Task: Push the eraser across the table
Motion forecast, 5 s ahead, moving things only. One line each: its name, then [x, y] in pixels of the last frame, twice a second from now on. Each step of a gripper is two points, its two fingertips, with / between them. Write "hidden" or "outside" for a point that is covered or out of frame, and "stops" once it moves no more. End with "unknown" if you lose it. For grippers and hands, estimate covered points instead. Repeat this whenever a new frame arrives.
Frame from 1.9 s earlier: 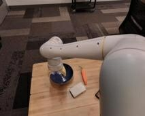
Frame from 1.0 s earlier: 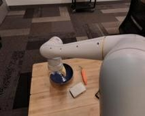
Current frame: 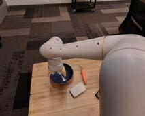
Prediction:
robot's right gripper: [51, 76]/[65, 75] [51, 76]/[65, 75] [51, 76]/[65, 75] [51, 76]/[65, 75] [51, 76]/[65, 75] [51, 76]/[65, 75] [57, 78]/[71, 77] [75, 80]/[89, 84] [76, 80]/[90, 84] [81, 79]/[94, 84] [82, 75]/[94, 80]

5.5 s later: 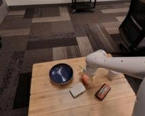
black eraser with orange label: [103, 92] [106, 94] [109, 95] stops
robot's right gripper: [81, 75]/[92, 81] [86, 82]/[98, 88] [96, 88]/[109, 96] [104, 89]/[118, 100] [94, 94]/[107, 104] [94, 94]/[108, 104] [96, 90]/[111, 92] [97, 97]/[110, 91] [96, 96]/[108, 90] [93, 93]/[100, 82] [102, 95]/[102, 82]

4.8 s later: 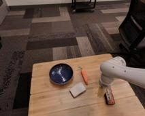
black eraser with orange label: [109, 95] [109, 95] [109, 96] [109, 96] [112, 99] [122, 109] [123, 112] [124, 114] stops
robot's right gripper: [99, 95]/[101, 83] [103, 95]/[102, 82] [99, 98]/[97, 84] [99, 102]/[97, 88] [107, 103]/[104, 90] outside/[133, 107] [132, 114]/[130, 99] [116, 107]/[113, 90] [116, 107]/[111, 90] [117, 107]/[113, 90] [121, 111]/[126, 95]

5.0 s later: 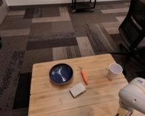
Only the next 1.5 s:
robot's right gripper: [121, 111]/[126, 95] [113, 113]/[120, 99] [115, 114]/[122, 101] outside/[125, 104]

